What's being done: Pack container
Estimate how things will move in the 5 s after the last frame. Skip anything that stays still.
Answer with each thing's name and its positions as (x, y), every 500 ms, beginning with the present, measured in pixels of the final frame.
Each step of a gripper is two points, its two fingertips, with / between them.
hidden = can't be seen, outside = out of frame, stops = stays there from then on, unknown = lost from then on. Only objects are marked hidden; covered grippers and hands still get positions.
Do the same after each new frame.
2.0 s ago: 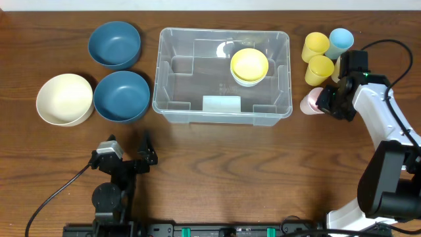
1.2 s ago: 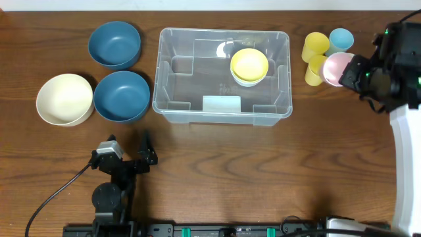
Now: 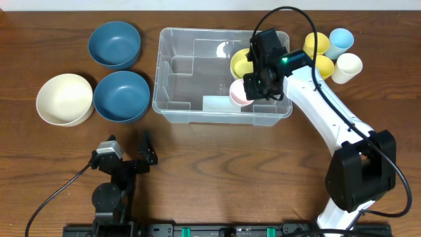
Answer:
cream cup: (347, 68) (347, 68) (347, 68) (347, 68) (347, 68) (347, 68) (346, 71) (349, 63) (317, 52) (251, 75) (242, 89)
robot's right gripper: (254, 91)/(254, 91) (255, 95)/(255, 95) (249, 96)/(257, 95) (278, 57)/(294, 59) (352, 55)/(369, 65) (359, 68)/(374, 78) (356, 79)/(356, 79) (360, 79)/(360, 79) (319, 47)/(319, 47) (254, 80)/(254, 80) (254, 87)/(254, 87)

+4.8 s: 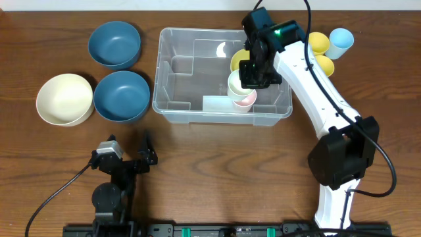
pink cup: (243, 97) (243, 97) (243, 97) (243, 97) (243, 97) (243, 97) (243, 97) (243, 97) (227, 100) (218, 96) (216, 94)
cream cup: (241, 86) (244, 93) (243, 95) (243, 95) (243, 95) (243, 95) (243, 95) (243, 95) (224, 99) (214, 95) (212, 93)
yellow cup: (319, 70) (319, 70) (319, 70) (319, 70) (319, 71) (318, 76) (326, 61) (280, 62) (222, 91) (205, 94) (203, 93)
robot's right gripper: (251, 86)/(251, 86) (248, 87)/(262, 87) (253, 70)/(276, 71) (329, 55)/(350, 64) (325, 65)/(342, 74) (328, 82)/(328, 82) (337, 69)/(338, 69) (291, 60)/(292, 61) (253, 76)/(254, 76) (253, 78)/(254, 78) (230, 72)/(245, 70)

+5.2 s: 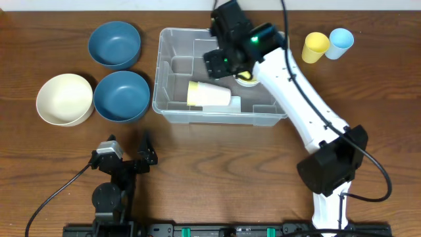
pink cup: (216, 95) (216, 103) (218, 107) (224, 108) (234, 107) (243, 103) (250, 96) (253, 87) hidden (237, 102) (241, 100)
cream cup: (212, 95) (211, 103) (213, 107) (219, 108) (229, 107) (239, 105) (246, 99) (250, 90) hidden (236, 101) (241, 99)
yellow cup: (203, 94) (203, 102) (205, 107) (213, 108) (223, 108) (233, 107) (241, 102) (245, 96) (240, 98) (235, 100) (241, 97)
stacked yellow and white bowls: (249, 67) hidden (249, 67) (251, 67) (253, 68) (253, 68) (248, 65) (239, 59) (239, 60) hidden (240, 63)
robot's right gripper: (205, 68)/(229, 62) (177, 81)/(200, 72) (189, 100)/(210, 92) (199, 106)/(216, 99) (213, 110)/(230, 103) (225, 106)/(242, 97) (242, 108)/(254, 100) (255, 95)/(257, 93) (251, 97)/(252, 96) (247, 95)/(247, 95) (239, 98)/(261, 91)

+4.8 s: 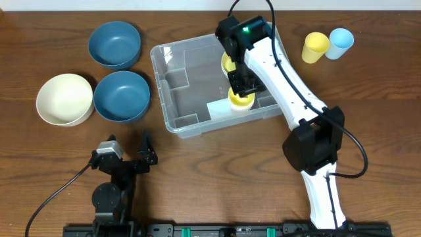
robot's right gripper: (245, 96)/(258, 92) (239, 98)/(261, 91) (239, 94)/(256, 89) (246, 98)/(255, 96) (251, 96)/(252, 96) (257, 94)/(258, 93) (253, 95)/(263, 93) (250, 92)/(266, 89) (271, 82)/(281, 81) (286, 89)/(286, 89) (288, 99)/(288, 99)

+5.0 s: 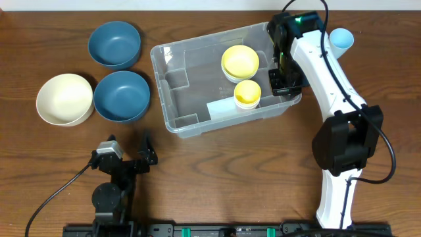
pink cup: (247, 97) (247, 101) (246, 103) (246, 104) (246, 105) (246, 105) (246, 107) stops
cream cup: (247, 95) (247, 99) (247, 101) (246, 102) (246, 103) (246, 103) (246, 105) stops
yellow cup: (247, 93) (247, 97) (247, 99) (246, 100) (246, 101) (246, 101) (246, 103) stops
stacked yellow and white bowls: (240, 63) (242, 66) (243, 68) (244, 69) (245, 69) (245, 69) (246, 71) stops
robot's right gripper: (288, 99)/(288, 99) (291, 108)/(291, 108) (279, 112)/(279, 112) (284, 119)/(284, 119) (284, 125)/(284, 125) (284, 96)/(284, 96) (288, 112)/(288, 112) (289, 115)/(291, 115) (284, 59)/(313, 59) (335, 28)/(357, 42) (318, 48)/(333, 60)

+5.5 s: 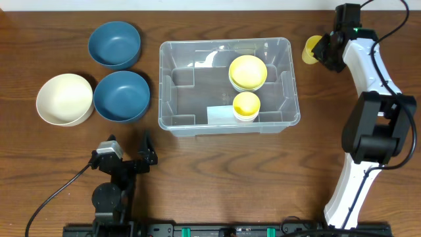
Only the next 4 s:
yellow cup: (314, 49) (314, 55) (339, 32) (290, 57) (253, 86) (245, 99) (247, 104) stops
robot's right gripper: (320, 57)/(326, 62) (322, 65)/(322, 65) (350, 40)/(350, 40) (299, 63)/(299, 63) (265, 88)/(265, 88) (259, 99)/(268, 100) (258, 91)/(271, 92) (335, 38)/(353, 51) (342, 49)/(355, 62)

